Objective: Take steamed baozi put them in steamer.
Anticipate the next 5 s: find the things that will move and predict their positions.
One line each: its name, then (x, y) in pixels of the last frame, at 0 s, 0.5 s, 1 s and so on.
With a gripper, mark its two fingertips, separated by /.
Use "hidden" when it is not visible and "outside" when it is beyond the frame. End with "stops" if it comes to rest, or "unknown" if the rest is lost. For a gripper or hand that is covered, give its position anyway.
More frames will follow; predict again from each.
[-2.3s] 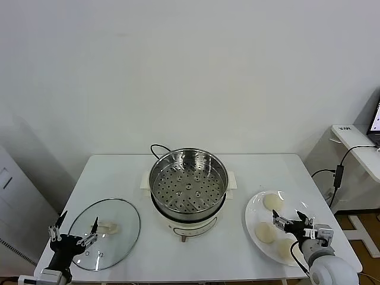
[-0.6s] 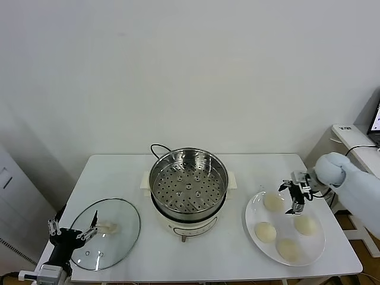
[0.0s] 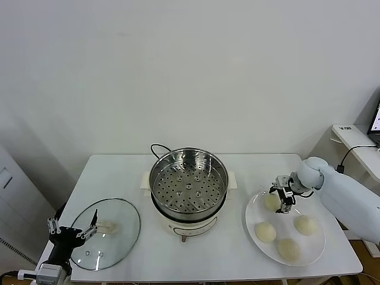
white baozi: (273, 202) (270, 189) (248, 164) (207, 159) (189, 169) (185, 173) stops
white baozi: (265, 232) (265, 232) (265, 232) (265, 232) (265, 232) (265, 232) (265, 232) (265, 232) (265, 232) (265, 232) (255, 220)
left gripper: (65, 203)/(97, 209) (64, 202)/(95, 208) (59, 200)/(92, 205) (57, 197)/(90, 203) (57, 196)/(89, 202) (57, 195)/(90, 201) (59, 192)/(92, 199) (59, 192)/(92, 198) (59, 194)/(91, 201) stops
right gripper: (276, 212)/(270, 192) (272, 195)/(268, 182) (251, 168)/(244, 158) (215, 159)/(203, 153) (198, 168)/(182, 164) (202, 166)/(175, 157) (236, 173)/(217, 157) (266, 199)/(255, 177) (274, 234)/(263, 210) (270, 242)/(262, 221) (258, 228)/(253, 212)

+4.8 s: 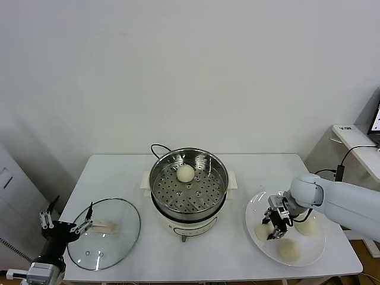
white baozi: (264, 232) (240, 203) (216, 175) (198, 181) (180, 187) (169, 190) stops
white baozi: (289, 249) (289, 249) (289, 249) (289, 249) (289, 249) (289, 249) (289, 249) (289, 249) (288, 248) (286, 242) (265, 205)
right gripper: (267, 239)/(262, 223) (244, 211)/(239, 194) (220, 183)/(216, 166) (208, 183)/(203, 164) (196, 184)/(189, 162) (216, 187)/(207, 164) (277, 202)/(262, 179) (296, 245)/(279, 220) (297, 258)/(281, 235) (292, 248)/(283, 233) (270, 208)/(261, 196)

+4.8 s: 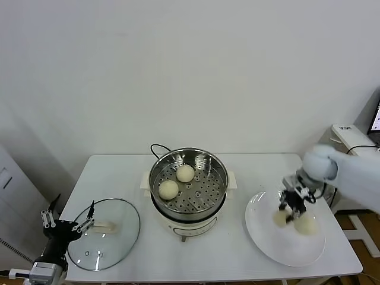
white baozi: (283, 217) (238, 186) (208, 174) (201, 190) (195, 203) stops
white baozi: (305, 225) (305, 225) (305, 225) (305, 225) (305, 225) (305, 225) (305, 225) (305, 225) (292, 216) (260, 192) (227, 168)
right gripper: (287, 222)/(280, 208) (245, 186)/(234, 178) (218, 170)/(201, 165) (212, 183)/(189, 179) (211, 186)/(183, 182) (257, 168)/(238, 152) (299, 203)/(285, 182) (309, 226)/(297, 204) (297, 225)/(287, 205) (263, 199)/(256, 182) (229, 174)/(225, 159)

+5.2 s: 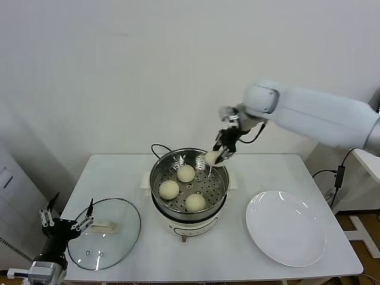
white baozi: (214, 159) (210, 178) (211, 181) stops
left gripper: (59, 192)/(93, 198) (60, 192)/(93, 198) (60, 191)/(93, 197) (61, 190)/(94, 197) (61, 189)/(94, 197) (61, 189)/(94, 197) (64, 195)/(92, 207) (87, 215)/(99, 229) (96, 219)/(101, 233) (96, 212)/(99, 226) (99, 208)/(101, 221)
right gripper: (216, 163)/(213, 150) (212, 183)/(206, 168) (212, 186)/(205, 167) (209, 176)/(207, 156) (230, 175)/(237, 163) (250, 173)/(267, 169) (273, 193)/(296, 194) (283, 206)/(308, 208) (285, 212)/(312, 213) (286, 215)/(312, 217) (286, 216)/(313, 218)

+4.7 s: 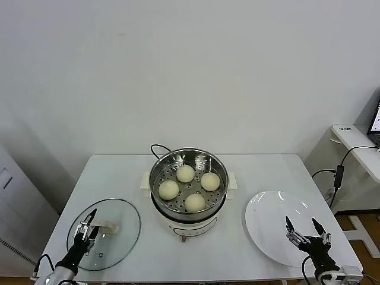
glass lid with cream handle: (104, 235) (104, 235) (97, 226) (88, 201) (122, 189) (171, 182) (190, 180) stops
left gripper: (97, 208)/(99, 224) (100, 207)/(103, 218) (94, 206)/(95, 210) (84, 179)/(84, 185) (121, 166)/(121, 171) (167, 160)/(167, 166) (190, 156)/(190, 162) (188, 157)/(188, 163) (182, 158)/(185, 171) (168, 159)/(177, 178) (138, 161)/(155, 177)
right gripper: (286, 216)/(312, 218) (287, 216)/(313, 218) (286, 212)/(313, 214) (284, 208)/(310, 208) (287, 214)/(313, 213) (290, 221)/(317, 221) (291, 226)/(318, 225) (290, 226)/(316, 225) (285, 223)/(311, 221) (281, 217)/(307, 215) (279, 207)/(304, 205)

